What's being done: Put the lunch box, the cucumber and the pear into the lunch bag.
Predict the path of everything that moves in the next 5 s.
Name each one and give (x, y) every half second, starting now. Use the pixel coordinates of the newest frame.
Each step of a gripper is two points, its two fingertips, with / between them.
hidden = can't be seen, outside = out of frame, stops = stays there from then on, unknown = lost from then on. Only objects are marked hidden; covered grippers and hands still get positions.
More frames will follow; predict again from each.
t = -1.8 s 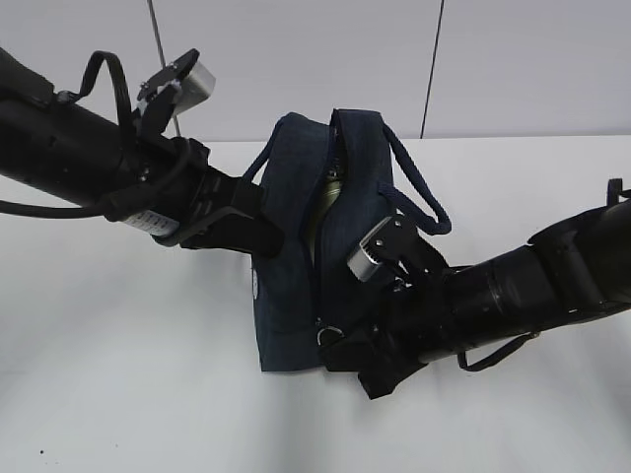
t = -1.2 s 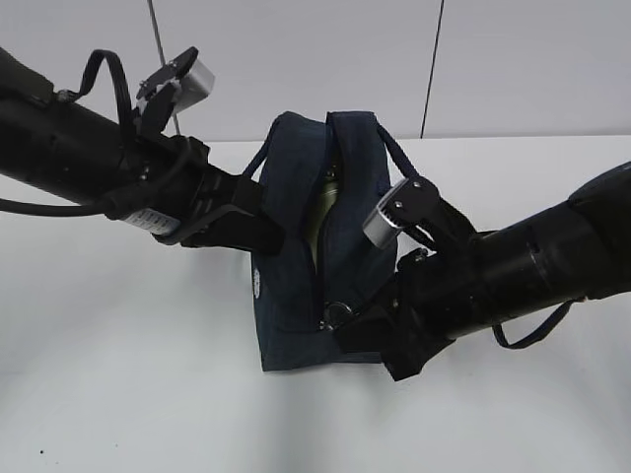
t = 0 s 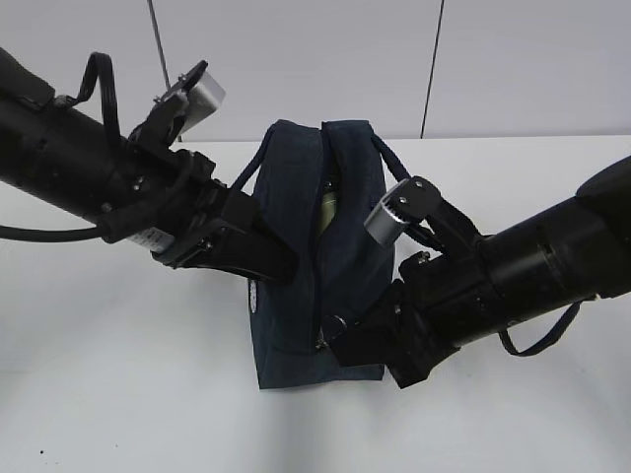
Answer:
dark blue lunch bag: (320, 252) (323, 255) (323, 255) (322, 256) (321, 254) (321, 258) (323, 264) (324, 268) (324, 271) (322, 278) (321, 281)
robot's left gripper: (280, 270)/(294, 269) (281, 274)/(295, 273) (281, 275)/(295, 274) (281, 275)/(295, 274) (269, 287)/(295, 288) (265, 297)/(281, 300) (296, 321)/(313, 328) (311, 340)/(312, 341) (306, 344)/(306, 344) (293, 359)/(293, 359) (284, 369)/(284, 369)
robot's right gripper: (336, 350)/(336, 350) (335, 370)/(337, 368) (328, 362)/(333, 356) (330, 359)/(330, 359) (330, 362)/(330, 362) (342, 357)/(342, 357) (345, 353)/(346, 353) (350, 322)/(350, 321) (346, 275)/(346, 274) (336, 200)/(337, 200) (317, 178)/(318, 177)

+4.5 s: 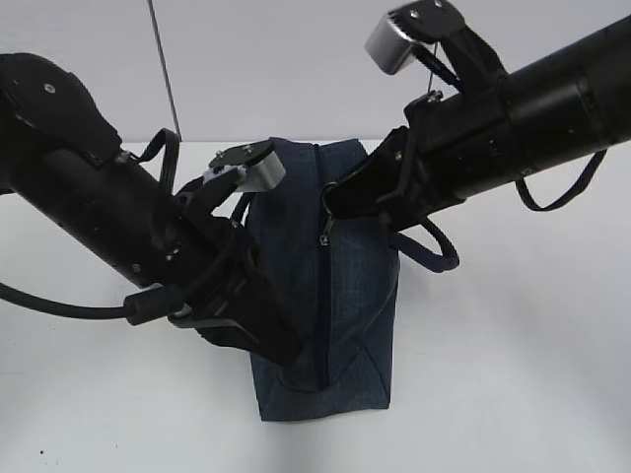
dark blue lunch bag: (322, 278) (321, 281) (320, 283) (321, 284) (322, 282) (322, 280) (321, 277) (319, 274) (315, 270) (300, 258) (291, 256)
robot's left gripper: (293, 359)/(293, 359) (284, 369)/(284, 369) (280, 374)/(280, 374) (282, 376)/(282, 376) (267, 316)/(299, 325) (268, 191)/(305, 193) (287, 201)/(309, 202) (299, 189)/(299, 189) (295, 193)/(296, 193) (286, 167)/(286, 167) (301, 149)/(302, 149)
robot's right gripper: (336, 200)/(337, 200) (317, 175)/(317, 175) (318, 121)/(319, 121) (328, 137)/(328, 137) (320, 140)/(320, 140) (313, 102)/(313, 102) (314, 102)/(314, 102) (334, 103)/(335, 103) (340, 107)/(340, 107) (348, 112)/(348, 112) (351, 145)/(351, 145)

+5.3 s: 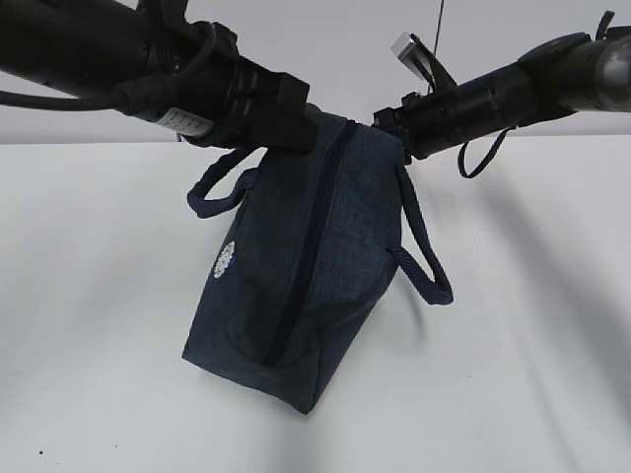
robot's left gripper: (314, 136)/(314, 136) (317, 152)/(317, 152) (316, 163)/(318, 162) (265, 156)/(295, 155) (210, 131)/(240, 135) (115, 108)/(151, 120) (10, 71)/(52, 79) outside outside stops
robot's right gripper: (350, 158)/(350, 158) (355, 149)/(362, 150) (380, 126)/(397, 125) (397, 102)/(418, 101) (383, 79)/(410, 72) (396, 9)/outside outside outside outside stops

